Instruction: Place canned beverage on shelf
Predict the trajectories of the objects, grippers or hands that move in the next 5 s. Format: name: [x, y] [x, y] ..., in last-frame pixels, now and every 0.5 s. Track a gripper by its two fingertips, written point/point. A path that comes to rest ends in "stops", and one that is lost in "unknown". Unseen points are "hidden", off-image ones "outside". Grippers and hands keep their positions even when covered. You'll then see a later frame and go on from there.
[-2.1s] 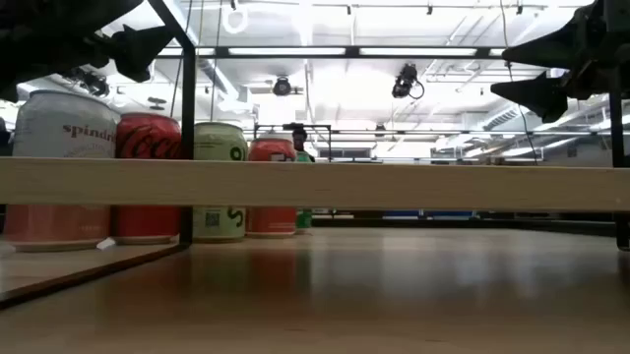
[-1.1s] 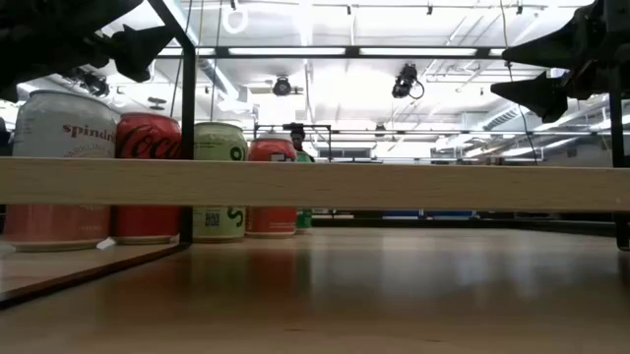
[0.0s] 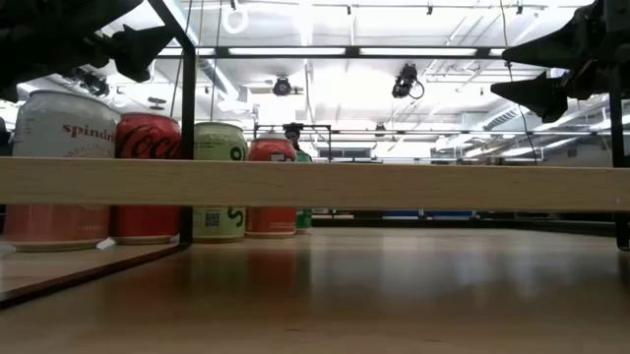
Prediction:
robot's left gripper: [175, 29]/outside [175, 29]/outside [175, 29]/outside [175, 29]/outside [178, 32]/outside [173, 17]/outside [186, 3]/outside [223, 14]/outside [226, 30]/outside [216, 42]/outside [213, 41]/outside
robot's right gripper: [508, 41]/[497, 76] [508, 41]/[497, 76] [508, 41]/[497, 76] [508, 41]/[497, 76] [508, 19]/[499, 59] outside/[503, 43] [496, 16]/[499, 48] [444, 34]/[452, 57] [372, 62]/[383, 73] [327, 85]/[334, 91] [283, 106]/[288, 109]

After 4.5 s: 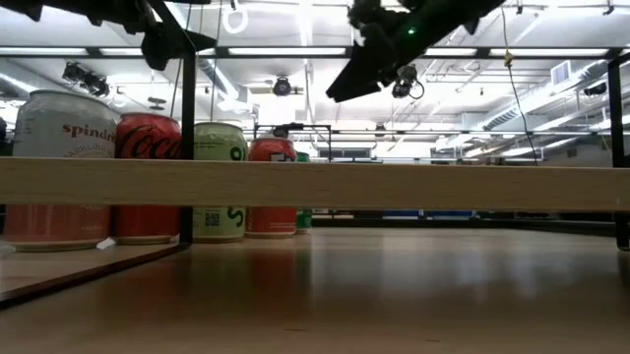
red Fanta can: [272, 188] [272, 188] [272, 188] [271, 188] [284, 177] [316, 151] [348, 125] [414, 101] [486, 101] [553, 114] [564, 115]
robot's left gripper: [216, 42]/outside [213, 41]/outside [213, 44]/[208, 1] [212, 45]/[208, 1] [213, 44]/[208, 1] [219, 11]/outside outside outside stops
robot's right gripper: [327, 85]/[334, 91] [283, 106]/[288, 109] [262, 130]/[267, 130] [265, 156]/[270, 156] [265, 151]/[274, 153] [277, 121]/[296, 132] [324, 80]/[352, 96] [392, 48]/[429, 73] [461, 49]/[492, 67] [525, 65]/[555, 70] [566, 50]/[601, 54]

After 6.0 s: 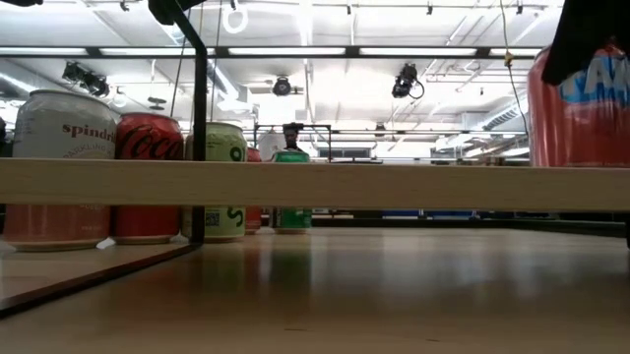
red Fanta can: [585, 118] [597, 116] [606, 112] [610, 110] [616, 110] stops
robot's left gripper: outside outside outside outside outside outside outside outside outside [168, 3]/outside [169, 6]/outside
robot's right gripper: [563, 67]/[597, 78] [577, 69]/[611, 81] [581, 55]/[622, 66] [555, 62]/[608, 68] [564, 68]/[615, 69] [546, 70]/[592, 70] [432, 66]/[466, 72] [306, 89]/[336, 101] [276, 121]/[302, 126] [273, 159]/[299, 163] [279, 169]/[303, 172]

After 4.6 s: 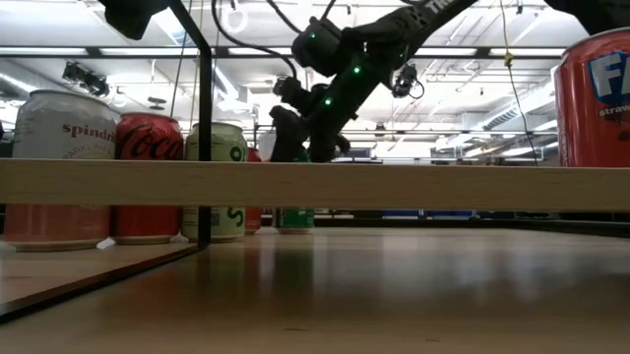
green Sprite can: [294, 192] [300, 185] [321, 153] [355, 113] [405, 75] [480, 50] [560, 29] [624, 12] hidden hidden hidden
robot's left gripper: [168, 3]/outside [171, 8]/outside [177, 15]/outside [186, 1]/outside outside outside outside outside outside outside outside
robot's right gripper: [273, 164]/[300, 168] [282, 168]/[306, 171] [297, 118]/[327, 126] [325, 78]/[360, 97] [359, 18]/[395, 60] outside/[448, 45] outside outside outside outside outside

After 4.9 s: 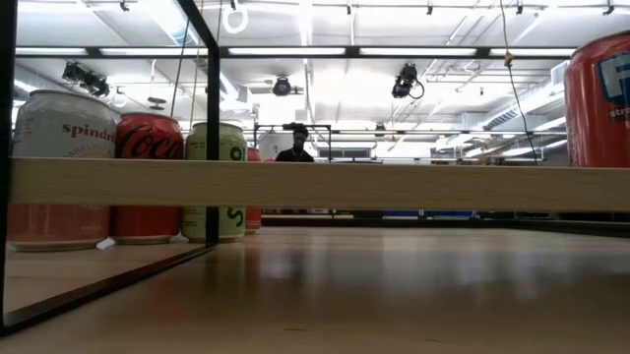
robot's right gripper: outside outside outside outside outside outside outside outside outside outside/[628, 16] outside/[576, 45]

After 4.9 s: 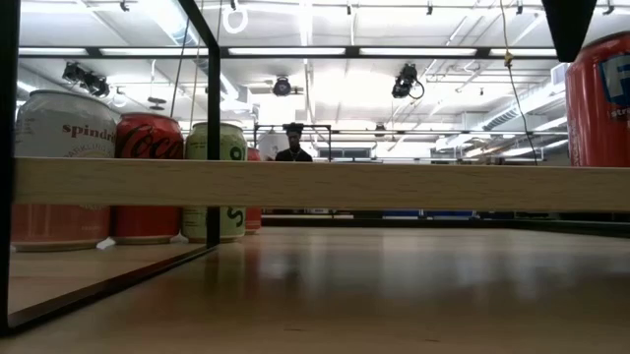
robot's left gripper: outside outside outside outside outside outside outside outside [202, 18]/outside [192, 36]/[188, 12] [188, 15]/outside
robot's right gripper: outside/[584, 43] outside/[584, 37] outside outside/[620, 49] outside/[588, 55] outside/[545, 62] [411, 78]/[401, 83] [280, 98]/[288, 97] [248, 113]/[261, 112] [234, 104]/[253, 109] [215, 105]/[238, 112]

